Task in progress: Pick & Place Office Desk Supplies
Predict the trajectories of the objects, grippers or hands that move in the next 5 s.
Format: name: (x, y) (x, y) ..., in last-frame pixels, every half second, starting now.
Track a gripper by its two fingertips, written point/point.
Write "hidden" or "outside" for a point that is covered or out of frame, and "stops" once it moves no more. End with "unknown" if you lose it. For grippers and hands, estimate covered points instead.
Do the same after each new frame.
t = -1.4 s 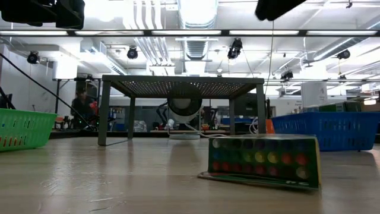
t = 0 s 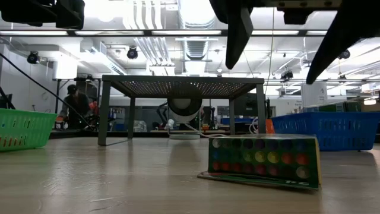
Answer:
Crayola crayon box: (264, 160) (263, 160) (262, 160) (259, 160) (246, 160) (243, 160) (272, 162) (300, 165) (321, 166) (328, 168) (335, 169)
robot's right gripper: (308, 75)/(234, 63) (311, 95)/(230, 81) (314, 115)/(230, 100) (310, 142)/(230, 121) (308, 136)/(228, 124) (302, 168)/(221, 150) (339, 172)/(240, 154) (369, 182)/(270, 153) outside/(317, 142) outside/(313, 119) outside/(308, 110)

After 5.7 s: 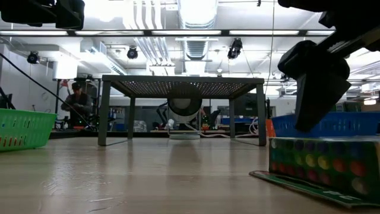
Crayola crayon box: (340, 169) (340, 169) (340, 169) (340, 168) (340, 166) (343, 162) (344, 159) (345, 158) (344, 142) (341, 114) (338, 79)
robot's right gripper: outside/(302, 124) outside/(304, 134) outside/(308, 158) outside/(308, 158) outside/(316, 157) (370, 143)/(315, 146) (355, 131)/(325, 134) (345, 131)/(331, 132) (332, 99)/(324, 102) (327, 96)/(326, 97) (320, 49)/(318, 50)

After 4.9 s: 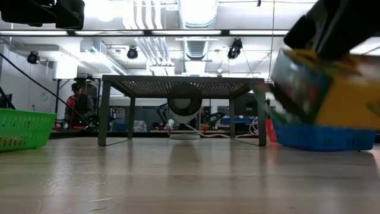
Crayola crayon box: (338, 90) (338, 33) (343, 37) (348, 60) (337, 66) (317, 70) (311, 81) (310, 93) (312, 105) (316, 118) (317, 123)
robot's right gripper: (321, 62)/(319, 63) (312, 22)/(311, 23) (308, 19)/(307, 20) (331, 52)/(331, 53) (328, 54)/(329, 55) (308, 59)/(309, 59) (303, 71)/(304, 70) (304, 80)/(305, 79) (303, 91)/(303, 91) (303, 95)/(306, 94) (300, 95)/(307, 94)

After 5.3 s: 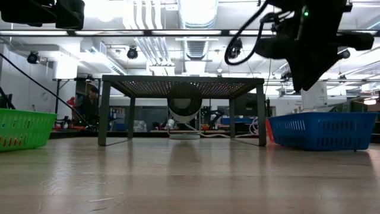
robot's right gripper: (299, 91)/(305, 90) (277, 44)/(282, 44) outside outside outside (253, 5)/(256, 6) (264, 41)/(268, 43) (273, 69)/(276, 70) (276, 89)/(278, 90) (288, 105)/(289, 106) (290, 109)/(292, 109)

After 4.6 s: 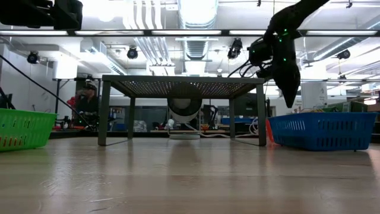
red plastic basket: (289, 130) (289, 130) (289, 130) (289, 130) (289, 130) (289, 130) (289, 130) (289, 130) (288, 130) (285, 121) (280, 98)
robot's right gripper: (289, 107)/(289, 107) (292, 110)/(294, 110) (293, 119)/(294, 119) (293, 126)/(294, 127) (289, 119)/(291, 119) (290, 122)/(291, 122) (292, 128)/(292, 128) (292, 130)/(292, 130) (292, 130)/(292, 130) (290, 122)/(290, 122) (286, 95)/(286, 95)

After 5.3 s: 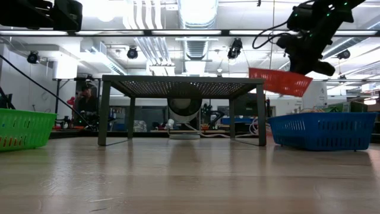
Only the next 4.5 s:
red plastic basket: (279, 82) (270, 64) (250, 58) (236, 58) (231, 58) (230, 61) (231, 62) (232, 62) (230, 62) (230, 64)
robot's left gripper: (77, 27)/(52, 25) (75, 30)/(51, 27) (74, 31)/(49, 29) (66, 38)/(38, 36) stops
robot's right gripper: (288, 84)/(288, 84) (280, 72)/(280, 72) (260, 65)/(260, 65) (248, 63)/(248, 63) (245, 64)/(245, 64) (244, 68)/(244, 68) (248, 73)/(248, 73) (247, 72)/(247, 72) stops

